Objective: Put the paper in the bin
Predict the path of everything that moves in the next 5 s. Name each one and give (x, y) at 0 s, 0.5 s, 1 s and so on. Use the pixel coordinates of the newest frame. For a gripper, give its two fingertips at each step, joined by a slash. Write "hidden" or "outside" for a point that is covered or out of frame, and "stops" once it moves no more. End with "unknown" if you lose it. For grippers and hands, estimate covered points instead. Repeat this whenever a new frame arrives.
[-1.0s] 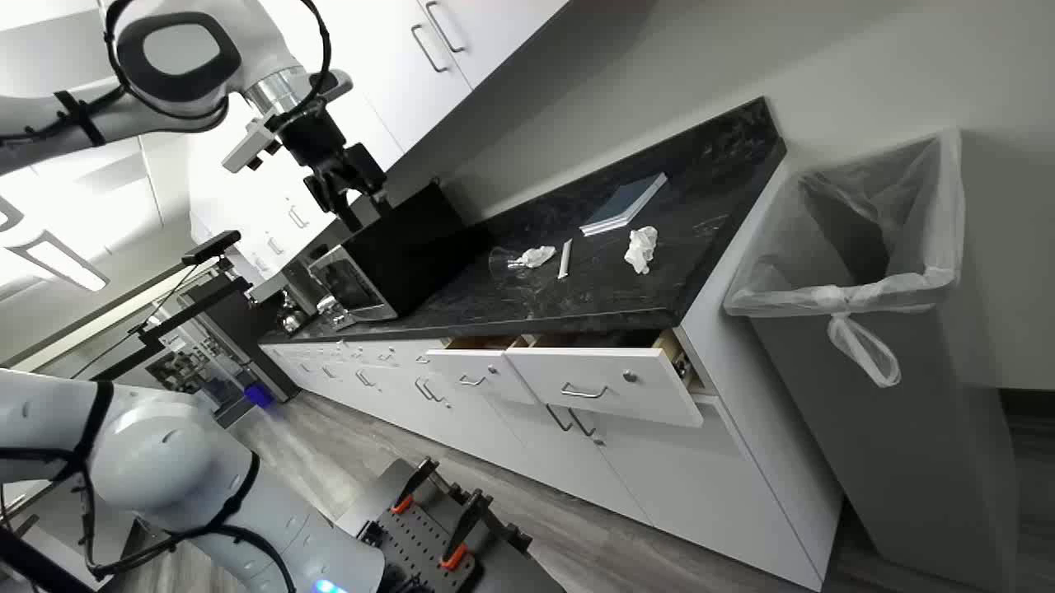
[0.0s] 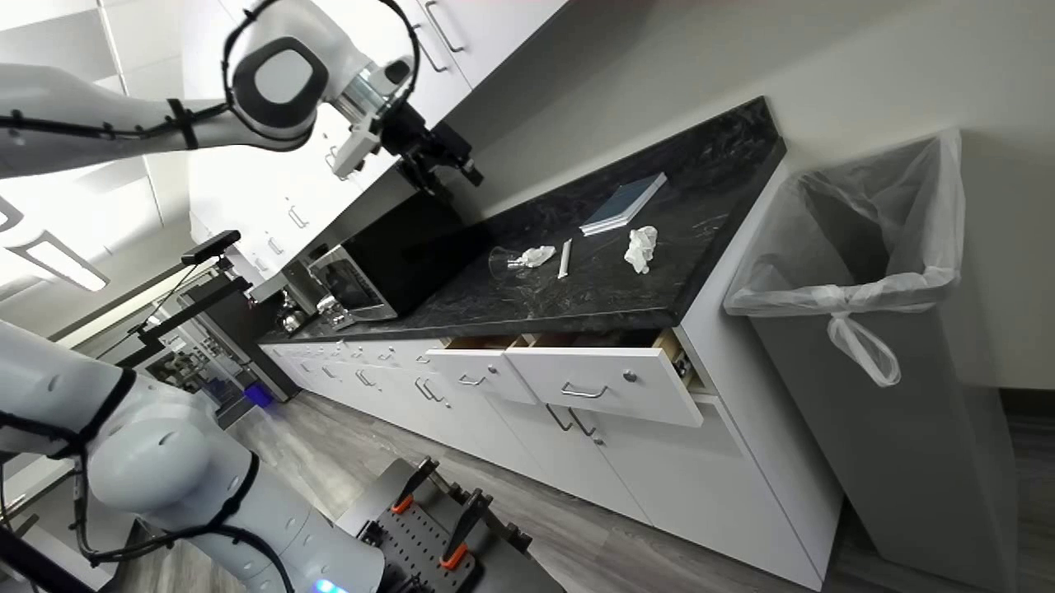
crumpled white paper: (641, 249) (641, 249) (641, 249) (641, 249) (641, 249) (641, 250) (664, 232) (706, 199) (748, 165) hidden hidden
gripper: (478, 182)/(451, 199) (578, 195)/(550, 208) (628, 212)/(600, 221) (631, 219)/(602, 228) (643, 247)/(620, 252) (639, 250)/(633, 252) (642, 242)/(642, 242) (692, 158)/(691, 158) (746, 141)/(745, 141) (775, 132)/(759, 139) (767, 138)/(737, 150)

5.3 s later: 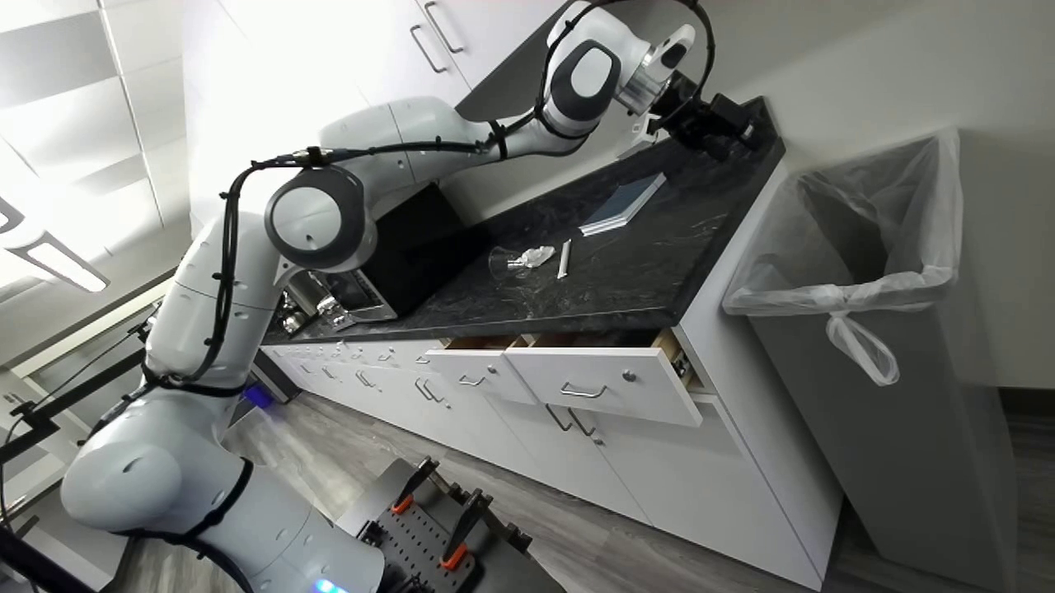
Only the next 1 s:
gripper: (759, 143)/(726, 156) (728, 158)/(691, 173) (694, 177)/(656, 192)

